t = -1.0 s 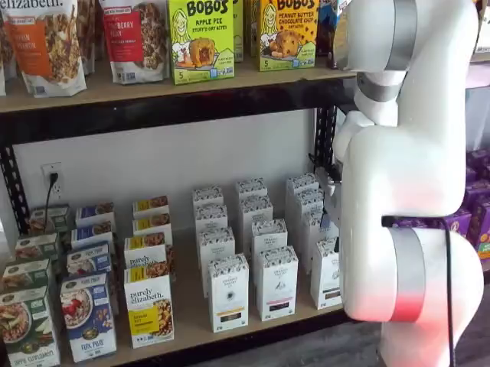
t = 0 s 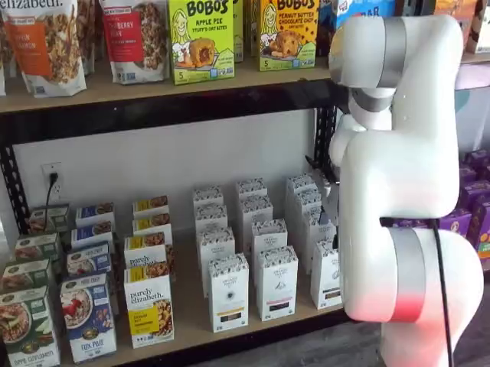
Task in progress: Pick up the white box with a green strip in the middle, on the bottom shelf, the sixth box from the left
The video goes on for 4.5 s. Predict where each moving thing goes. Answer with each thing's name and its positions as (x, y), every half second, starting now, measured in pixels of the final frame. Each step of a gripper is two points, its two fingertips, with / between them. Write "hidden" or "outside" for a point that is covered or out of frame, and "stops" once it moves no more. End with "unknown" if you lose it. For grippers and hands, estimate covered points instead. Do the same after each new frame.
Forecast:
robot gripper: (335, 248)/(323, 225) (334, 253)/(322, 230) (334, 259)/(322, 237) (333, 265)/(322, 243) (333, 270)/(322, 250) (333, 272)/(325, 257) (332, 271)/(326, 259) stops

